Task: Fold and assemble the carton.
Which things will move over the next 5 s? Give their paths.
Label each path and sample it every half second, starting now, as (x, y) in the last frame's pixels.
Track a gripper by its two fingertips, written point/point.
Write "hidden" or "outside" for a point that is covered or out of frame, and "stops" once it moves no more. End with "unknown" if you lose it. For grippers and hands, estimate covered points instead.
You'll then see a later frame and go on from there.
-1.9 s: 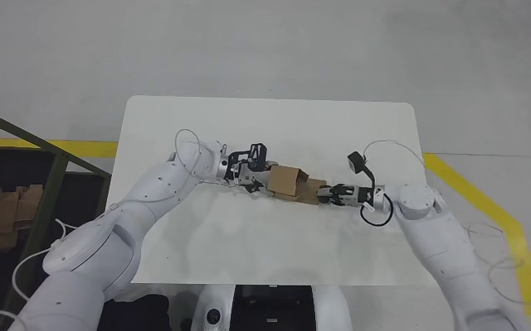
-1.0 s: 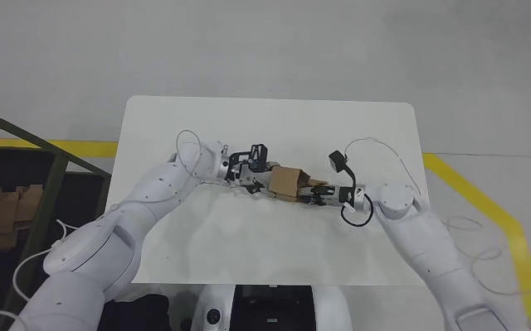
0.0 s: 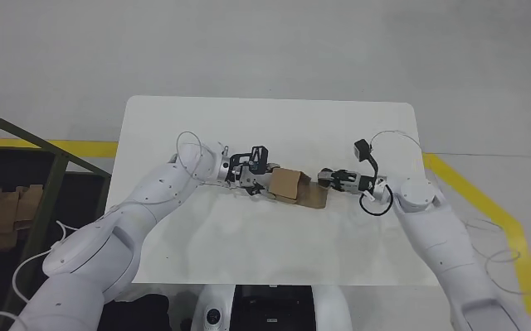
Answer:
robot's right gripper: (317, 174)/(317, 175) (304, 184)/(304, 185) (295, 184)/(295, 184) (289, 184)/(289, 184) (316, 174)/(316, 174) (332, 188)/(332, 188) (320, 187)/(326, 194) (314, 189)/(320, 195) (314, 189)/(316, 194) (309, 191)/(313, 196) (303, 191)/(305, 196)

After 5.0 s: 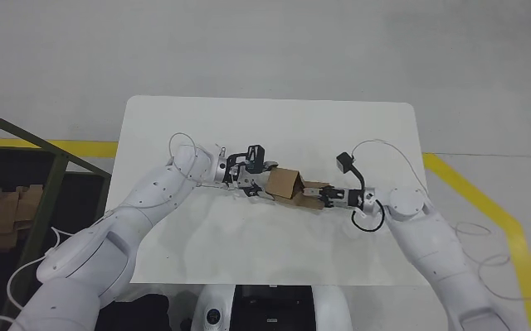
robot's right gripper: (303, 191)/(305, 196) (298, 188)/(301, 191) (294, 188)/(299, 190) (298, 185)/(302, 189) (305, 180)/(308, 188) (311, 180)/(313, 186) (304, 185)/(304, 185) (299, 180)/(309, 187) (312, 176)/(314, 191) (304, 178)/(304, 182) (313, 171)/(311, 182)

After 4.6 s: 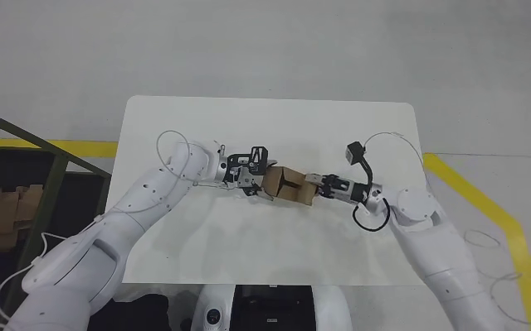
robot's right gripper: (304, 176)/(305, 181) (317, 171)/(312, 184) (313, 179)/(311, 182) (305, 178)/(305, 180) (300, 178)/(302, 181) (298, 179)/(301, 182) (294, 182)/(299, 183) (294, 180)/(300, 182) (296, 181)/(302, 183) (297, 182)/(302, 183) (294, 185)/(299, 185)

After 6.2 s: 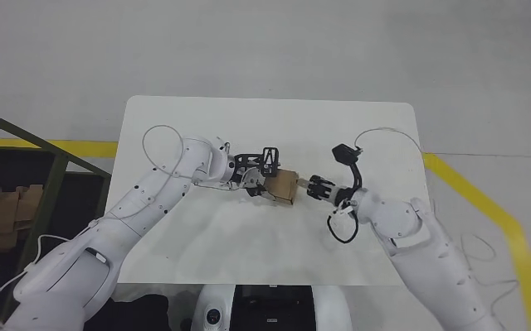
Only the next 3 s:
robot's left gripper: (278, 166)/(274, 200) (278, 166)/(275, 200) (279, 167)/(275, 201) (277, 158)/(273, 198) (268, 142)/(270, 191) (210, 116)/(226, 157) (176, 95)/(200, 131)
robot's right gripper: (295, 181)/(307, 183) (302, 184)/(302, 184) (292, 186)/(292, 186) (306, 177)/(306, 177) (316, 167)/(328, 174) (342, 144)/(355, 142) (367, 119)/(390, 115)

